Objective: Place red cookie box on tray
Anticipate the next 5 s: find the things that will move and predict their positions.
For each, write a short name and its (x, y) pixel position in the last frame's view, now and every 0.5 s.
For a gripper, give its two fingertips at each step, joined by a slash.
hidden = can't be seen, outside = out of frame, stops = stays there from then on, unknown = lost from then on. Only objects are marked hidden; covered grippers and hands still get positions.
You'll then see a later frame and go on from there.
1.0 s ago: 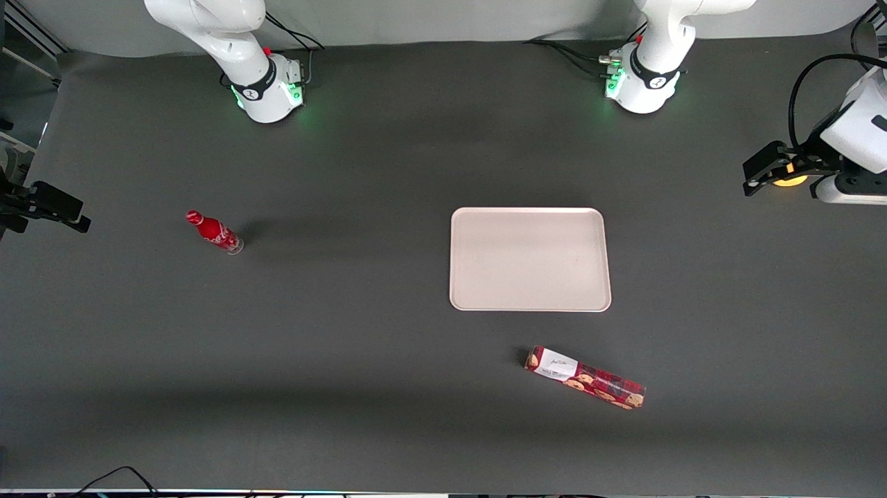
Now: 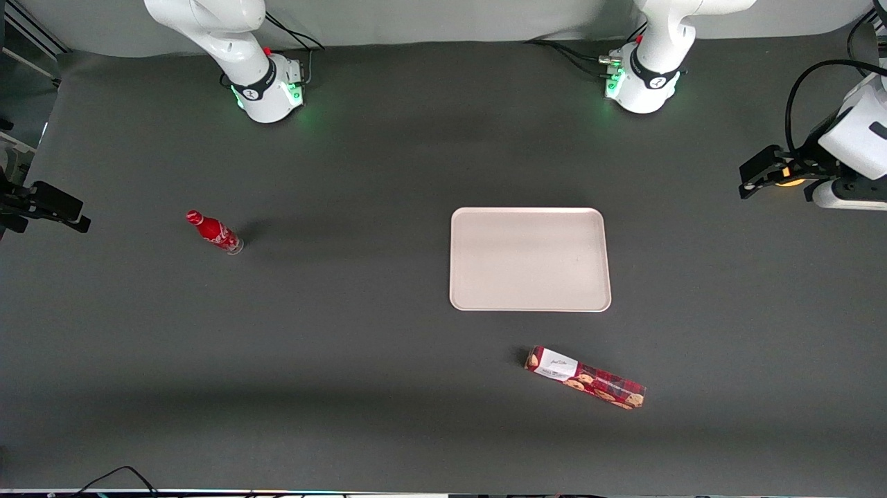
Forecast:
red cookie box: (585, 378) (585, 378) (585, 378) (585, 378) (585, 378) (585, 378) (585, 378) (585, 378) (587, 376) (609, 369) (620, 350)
gripper: (742, 193)/(800, 194) (721, 215)/(774, 210) (664, 276)/(708, 259) (626, 333)/(657, 303) (598, 371)/(622, 341) (586, 387)/(609, 358) (584, 390)/(606, 364) (582, 387)/(599, 369) (588, 382)/(595, 377) (611, 370)/(617, 368) (625, 362)/(632, 362)

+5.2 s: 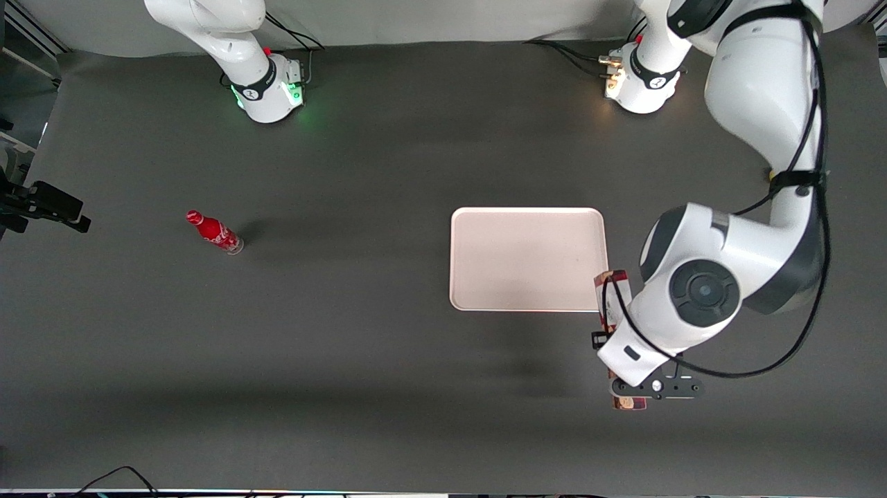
red cookie box: (621, 340) (670, 291) (680, 271) (648, 259) (596, 246) (583, 244) (583, 248) (585, 252) stops
gripper: (620, 347)/(627, 346) (665, 301)/(674, 302) (674, 281)/(683, 282) (643, 267)/(650, 268) (589, 254)/(596, 254) (577, 249)/(583, 249) (578, 252)/(583, 253) (578, 258)/(584, 259) (577, 261)/(590, 262) (569, 265)/(605, 269) (605, 258)/(650, 259)

